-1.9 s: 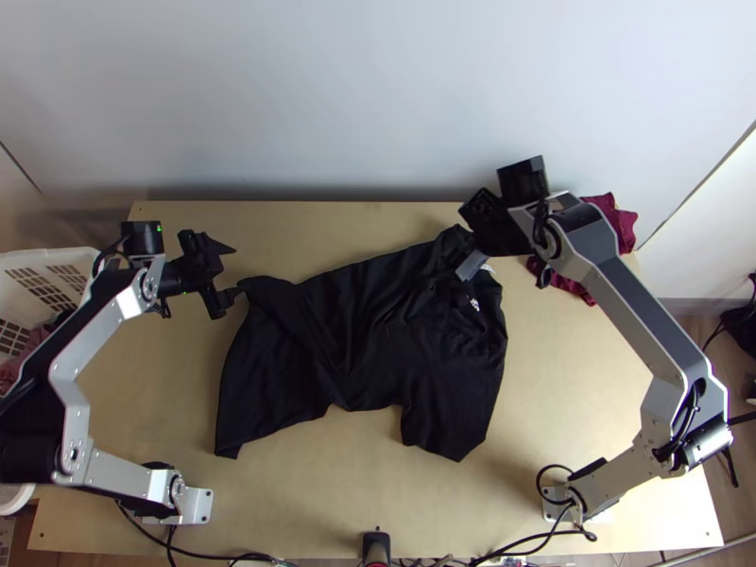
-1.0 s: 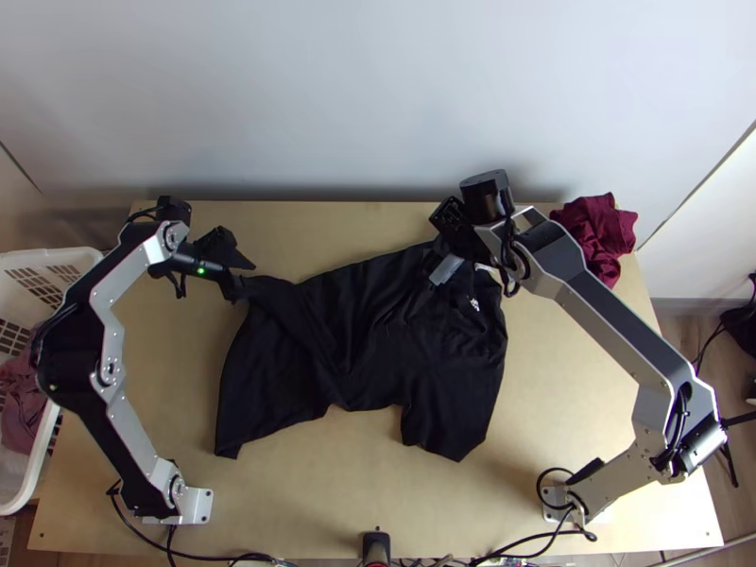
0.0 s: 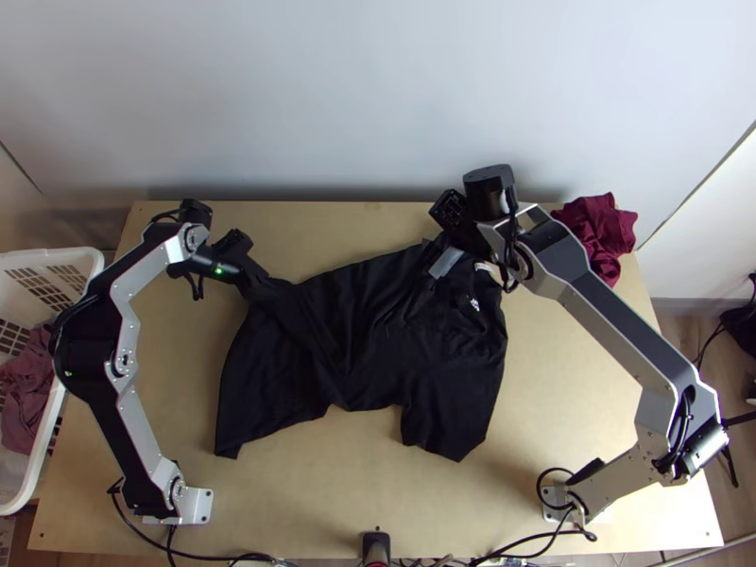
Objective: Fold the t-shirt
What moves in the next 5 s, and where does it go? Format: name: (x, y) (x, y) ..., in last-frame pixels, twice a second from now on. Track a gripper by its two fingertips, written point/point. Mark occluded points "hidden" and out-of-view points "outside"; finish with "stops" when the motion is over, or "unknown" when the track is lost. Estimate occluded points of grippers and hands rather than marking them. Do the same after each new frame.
robot's left gripper: (266, 276)/(279, 295) (266, 274)/(281, 292) (275, 295)/(282, 306) (254, 295)/(263, 307) (265, 323)/(265, 323) (253, 354)/(253, 354) (244, 366)/(251, 400) (258, 317)/(274, 349) (276, 329)/(289, 363) (276, 334)/(286, 367) (284, 343)/(288, 354)
robot's right gripper: (422, 239)/(454, 201) (422, 241)/(453, 203) (427, 241)/(457, 203) (422, 238)/(452, 201) (413, 230)/(443, 192) (409, 231)/(440, 193) (407, 235)/(438, 197) (411, 235)/(444, 198) (422, 238)/(456, 201) (426, 236)/(460, 199) (430, 232)/(465, 196)

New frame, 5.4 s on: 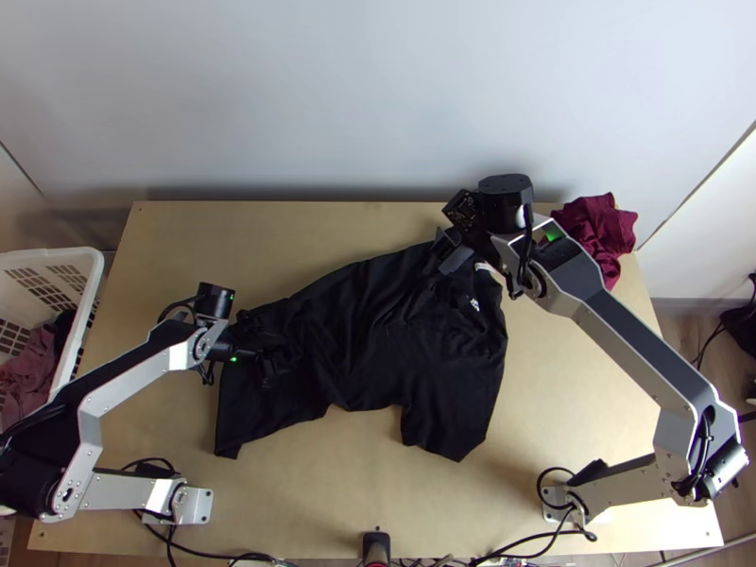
robot's left gripper: (285, 343)/(293, 370) (287, 342)/(296, 372) (288, 343)/(288, 344) (279, 329)/(279, 330) (273, 314)/(273, 314) (267, 303)/(267, 304) (270, 305)/(270, 305) (267, 304)/(267, 304) (267, 304)/(268, 304) (267, 303)/(268, 303) (264, 299)/(269, 304)
robot's right gripper: (437, 226)/(473, 189) (441, 223)/(476, 187) (441, 225)/(476, 189) (443, 248)/(477, 218) (459, 262)/(493, 241) (467, 272)/(502, 254) (456, 300)/(488, 280) (449, 288)/(479, 268) (444, 283)/(475, 262) (442, 290)/(472, 269) (441, 292)/(462, 277)

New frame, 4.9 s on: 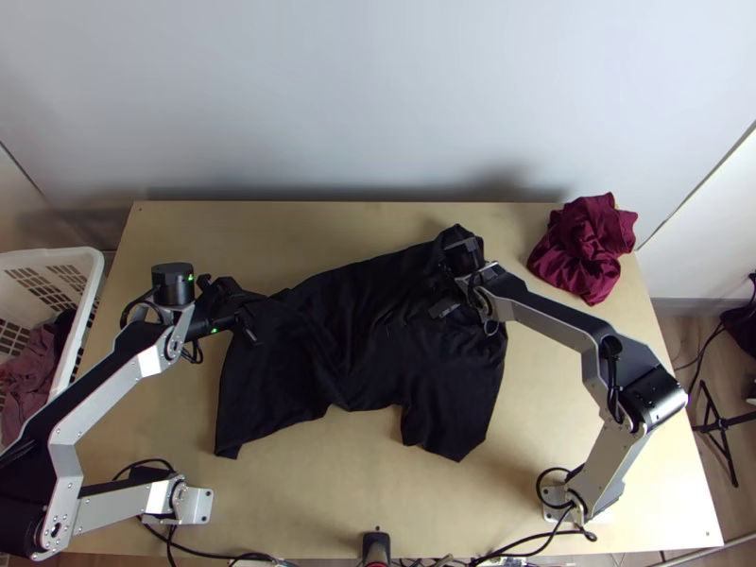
black t-shirt: (369, 343) (369, 343) (369, 343) (366, 322) (363, 270) (361, 171) (341, 131) (336, 119) (343, 109) (348, 95) (368, 173)
robot's left gripper: (265, 299)/(269, 305) (263, 299)/(268, 305) (259, 299)/(264, 305) (233, 252)/(233, 252) (154, 148)/(154, 148) (46, 61)/(46, 61) outside outside outside outside outside
robot's right gripper: (439, 294)/(467, 274) (448, 282)/(448, 281) (455, 264)/(455, 264) (481, 190)/(481, 190) (567, 88)/(567, 88) outside outside outside outside outside outside

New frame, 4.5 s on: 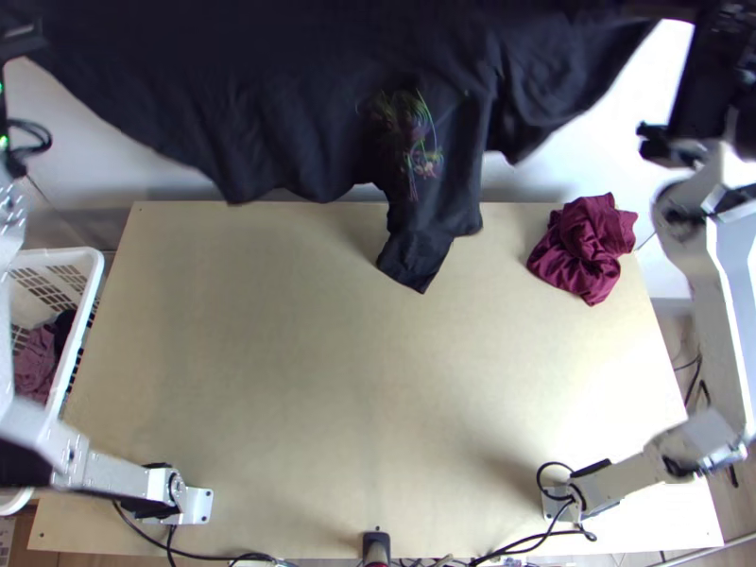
black t-shirt: (348, 95) (368, 173) (387, 278) (378, 363) (333, 355) (353, 329) (370, 291) (376, 292) (382, 314) (384, 325) (384, 326)
robot's left gripper: outside outside outside outside (16, 211)/(16, 211) (138, 147)/(138, 147) (191, 122)/(191, 122) (199, 151)/(199, 151) (214, 215)/(214, 215) (214, 244)/(214, 244) (222, 269)/(222, 269)
robot's right gripper: outside outside outside outside (672, 173)/(672, 173) (559, 142)/(559, 142) (541, 88)/(541, 88) (515, 119)/(515, 119) (520, 176)/(520, 176) (515, 231)/(515, 231) (495, 270)/(495, 270)

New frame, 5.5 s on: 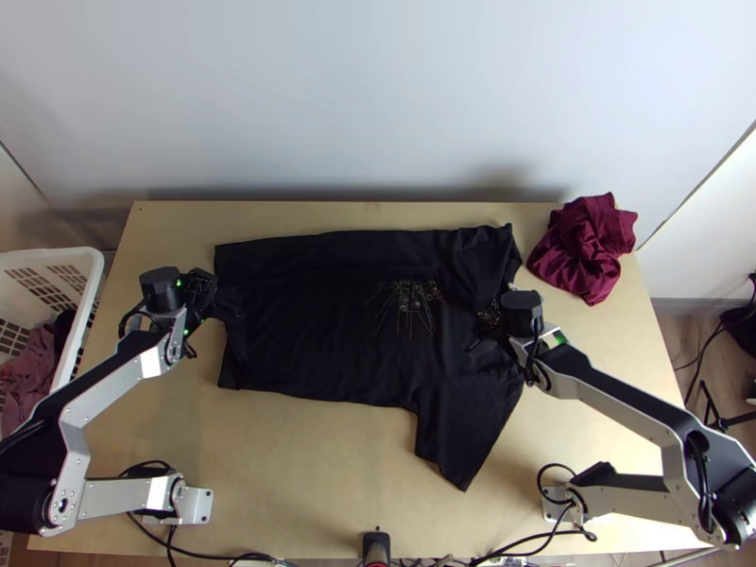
black t-shirt: (384, 326) (384, 326) (384, 326) (384, 326) (384, 326) (385, 326) (385, 325) (385, 317) (383, 299) (385, 274) (380, 267)
robot's left gripper: (207, 276)/(236, 290) (198, 296)/(233, 319) (216, 343)/(244, 371) (227, 364)/(253, 393) (237, 366)/(263, 395) (241, 363)/(267, 392) (244, 358)/(270, 386) (245, 364)/(250, 369) (234, 320)/(234, 320) (230, 270)/(230, 270) (236, 233)/(236, 233)
robot's right gripper: (479, 309)/(490, 299) (482, 334)/(518, 306) (493, 367)/(530, 341) (488, 393)/(523, 366) (465, 424)/(493, 390) (435, 464)/(453, 421) (439, 486)/(450, 442) (430, 440)/(430, 439) (434, 374)/(434, 374) (452, 279)/(453, 279) (457, 228)/(457, 227)

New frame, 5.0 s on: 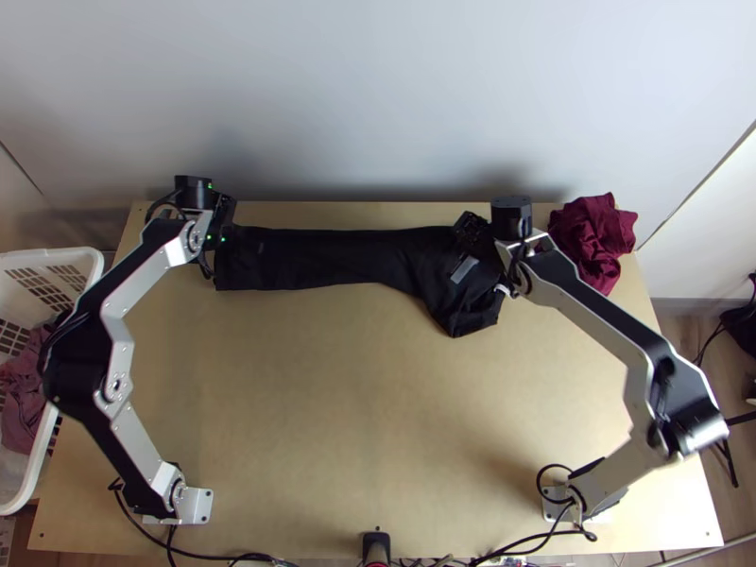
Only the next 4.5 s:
black t-shirt: (380, 267) (383, 268) (383, 268) (383, 268) (383, 268) (383, 268) (383, 268) (385, 268) (370, 270) (336, 278)
robot's left gripper: (236, 233)/(236, 233) (242, 252)/(242, 252) (219, 258)/(250, 267) (201, 258)/(235, 261) (206, 272)/(235, 263) (207, 277)/(233, 266) (215, 272)/(241, 261) (241, 278)/(256, 271) (227, 268)/(228, 268) (180, 293)/(181, 292)
robot's right gripper: (457, 228)/(457, 227) (451, 234)/(451, 233) (438, 249)/(460, 223) (444, 246)/(480, 212) (452, 257)/(492, 219) (440, 254)/(481, 212) (439, 249)/(480, 205) (448, 245)/(490, 202) (454, 247)/(497, 205) (453, 250)/(496, 208)

